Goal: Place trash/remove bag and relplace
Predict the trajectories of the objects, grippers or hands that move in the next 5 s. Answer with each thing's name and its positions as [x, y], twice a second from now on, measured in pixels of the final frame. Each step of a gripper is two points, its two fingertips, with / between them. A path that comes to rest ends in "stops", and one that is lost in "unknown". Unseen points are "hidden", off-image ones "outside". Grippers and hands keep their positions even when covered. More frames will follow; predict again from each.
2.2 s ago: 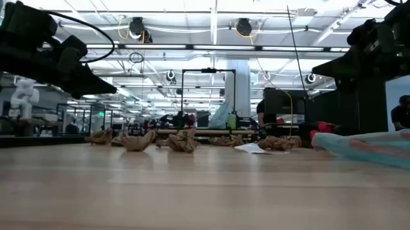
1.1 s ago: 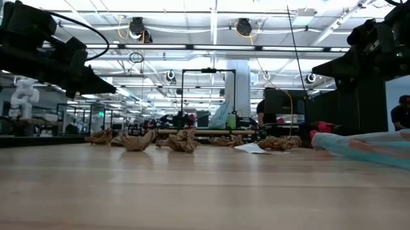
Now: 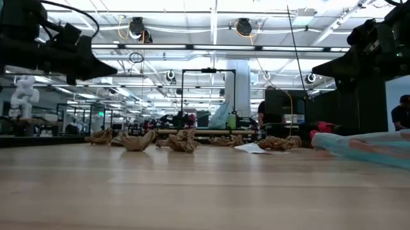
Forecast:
dark trash bin with blue liner: hidden hidden hidden hidden hidden hidden [36, 80] [54, 80] [61, 81] [76, 82] [82, 82]
robot's left gripper: [118, 65]/[118, 65] outside outside outside outside outside [107, 22]/[107, 22] outside outside outside outside

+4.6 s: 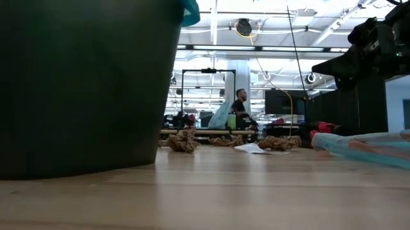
robot's left gripper: outside [156, 12]/[156, 12] [142, 67]/[142, 67] [117, 107]/[121, 108] [108, 121]/[114, 124] [93, 134]/[96, 136] [103, 118]/[103, 118] [131, 42]/[132, 42] [130, 42]/[130, 42] [112, 90]/[117, 91] [95, 115]/[101, 117]

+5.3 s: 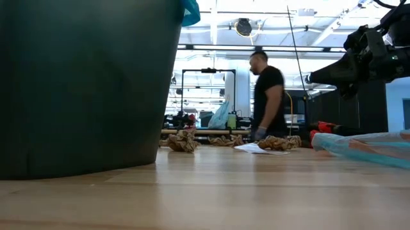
robot's left gripper: [94, 116]/[100, 118] [87, 138]/[93, 140] [90, 128]/[90, 128] [100, 77]/[100, 77] [125, 6]/[125, 6] outside outside outside outside outside outside
robot's right gripper: [310, 78]/[309, 82] [310, 78]/[309, 81] [310, 77]/[309, 81] [310, 77]/[309, 81] [310, 74]/[308, 78] [309, 66]/[308, 71] [309, 41]/[306, 47] [289, 27]/[286, 33] [270, 28]/[264, 39] [238, 66]/[235, 74] [199, 115]/[201, 119]

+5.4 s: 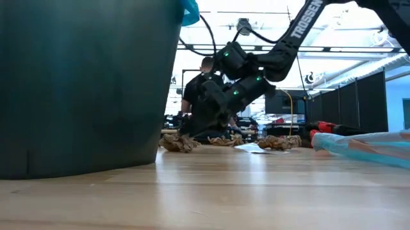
crumpled brown paper: [177, 142] [176, 112] [193, 15] hidden hidden hidden hidden hidden hidden hidden hidden
robot's left gripper: outside [111, 4]/[111, 4] [110, 10]/[110, 10] [107, 22]/[107, 22] [107, 30]/[107, 30] [112, 64]/[112, 64] [117, 85]/[117, 85] [121, 109]/[121, 109] [122, 111]/[122, 111] [115, 120]/[118, 118] [121, 128]/[125, 125]
robot's right gripper: [183, 132]/[185, 137] [180, 102]/[180, 102] [198, 8]/[198, 8] outside outside outside outside outside outside outside outside

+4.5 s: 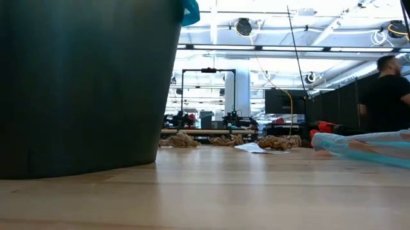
robot's left gripper: [115, 120]/[118, 118] [121, 128]/[125, 125] [120, 139]/[124, 136] [119, 139]/[123, 135] [119, 135]/[123, 131] [122, 136]/[126, 131] [124, 142]/[124, 142] [136, 101]/[136, 101] [133, 46]/[133, 46] [112, 62]/[112, 62] [113, 94]/[113, 94]
robot's right gripper: outside outside outside outside outside outside outside outside outside [232, 14]/[223, 29] [231, 88]/[230, 88]

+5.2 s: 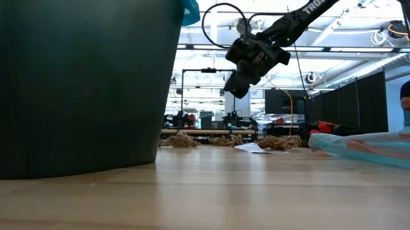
robot's left gripper: [116, 104]/[116, 104] [133, 102]/[134, 102] [126, 127]/[133, 124] [122, 146]/[129, 146] [126, 124]/[126, 124] [137, 90]/[137, 90] [136, 110]/[143, 111] [129, 126]/[137, 132] [121, 133]/[126, 139] [128, 116]/[128, 116] [131, 53]/[131, 53]
robot's right gripper: [226, 88]/[226, 88] [233, 99]/[233, 99] stops

